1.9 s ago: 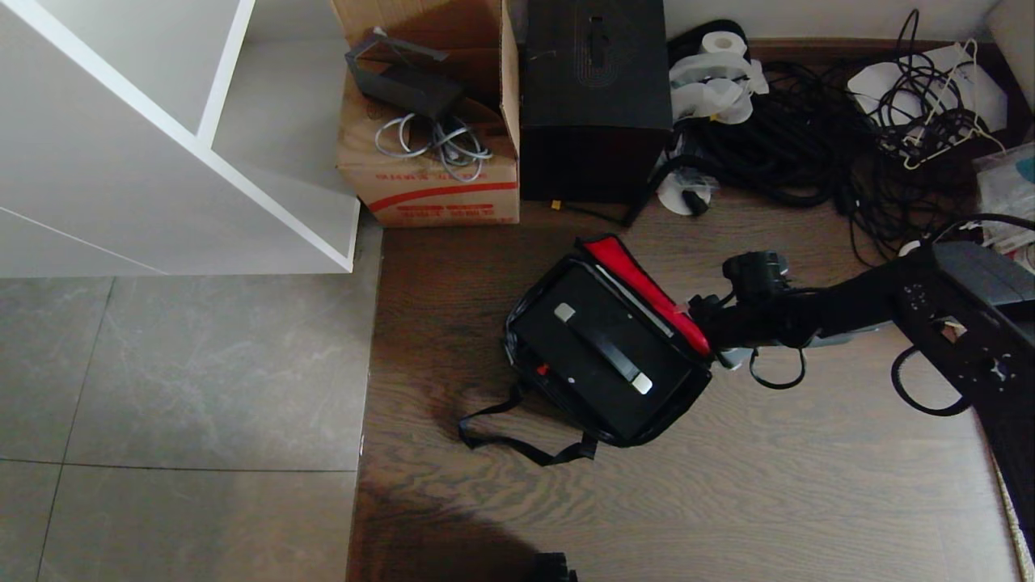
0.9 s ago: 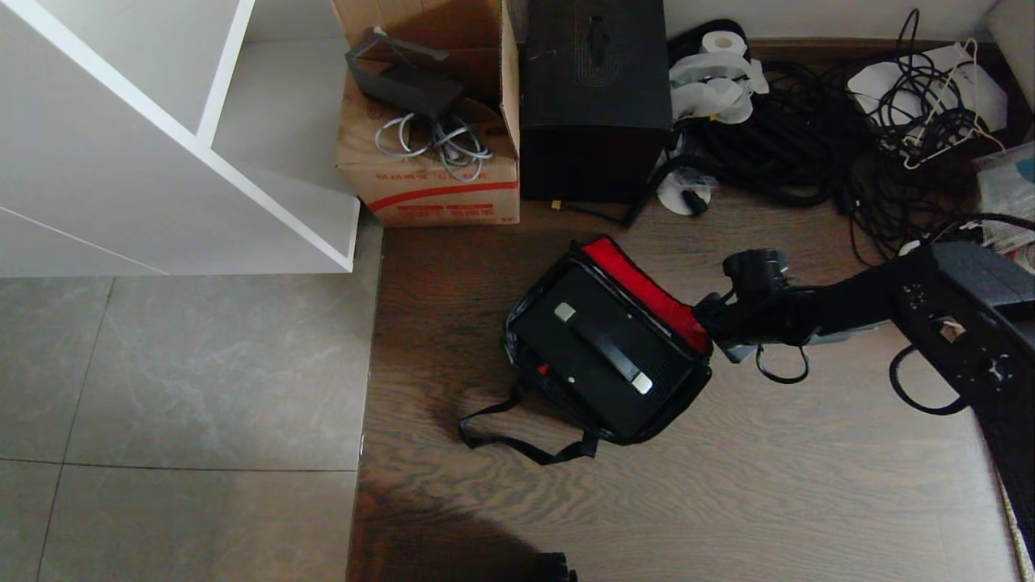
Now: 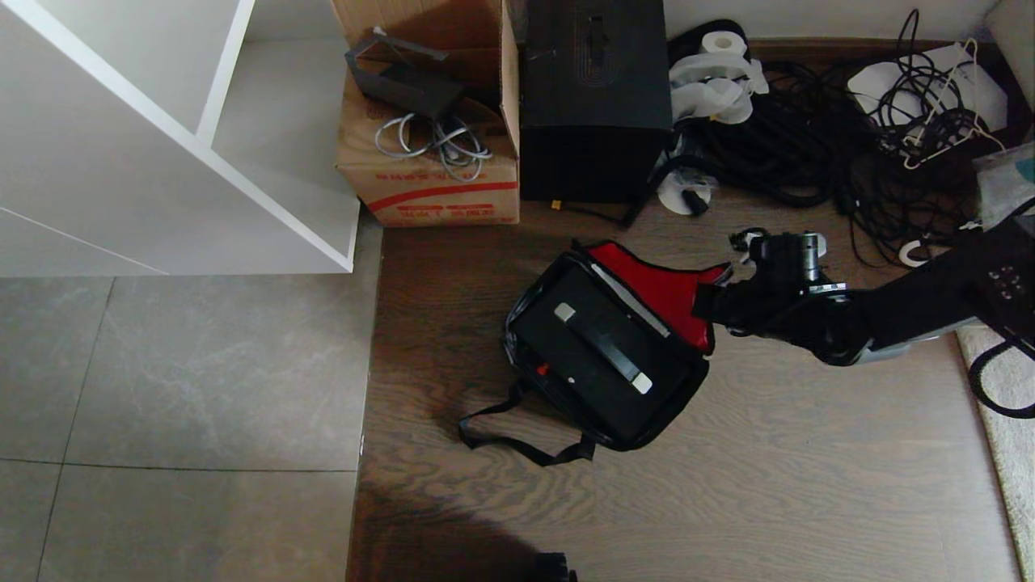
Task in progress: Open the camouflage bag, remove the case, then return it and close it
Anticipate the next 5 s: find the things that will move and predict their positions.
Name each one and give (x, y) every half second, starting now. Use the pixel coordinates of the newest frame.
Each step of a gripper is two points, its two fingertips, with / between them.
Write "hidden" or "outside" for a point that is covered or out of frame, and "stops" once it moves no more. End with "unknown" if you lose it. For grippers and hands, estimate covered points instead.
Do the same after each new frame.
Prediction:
robot's right gripper: (694, 303)/(696, 303) (669, 319)/(681, 317) (641, 327)/(678, 318) (654, 317)/(655, 317) (654, 322)/(656, 322) (646, 379)/(647, 379) (648, 422)/(658, 416) (647, 453)/(680, 432) (645, 387)/(672, 387) (772, 437)/(773, 437) outside

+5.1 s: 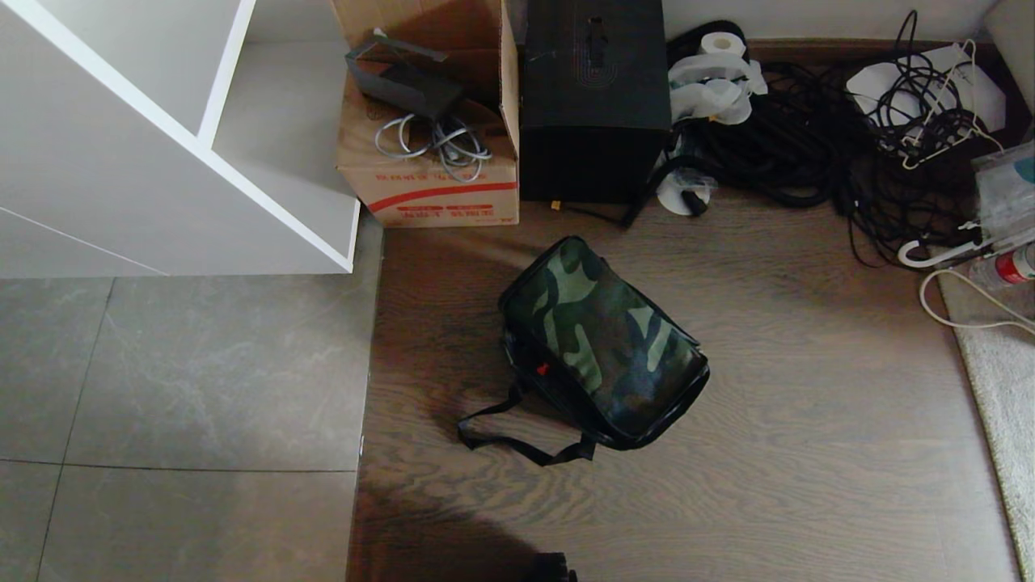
camouflage bag: (603, 344) (603, 344) (603, 344) (602, 350) (599, 357) (597, 365) (593, 384) (591, 407) (588, 431) (587, 455) (586, 479)

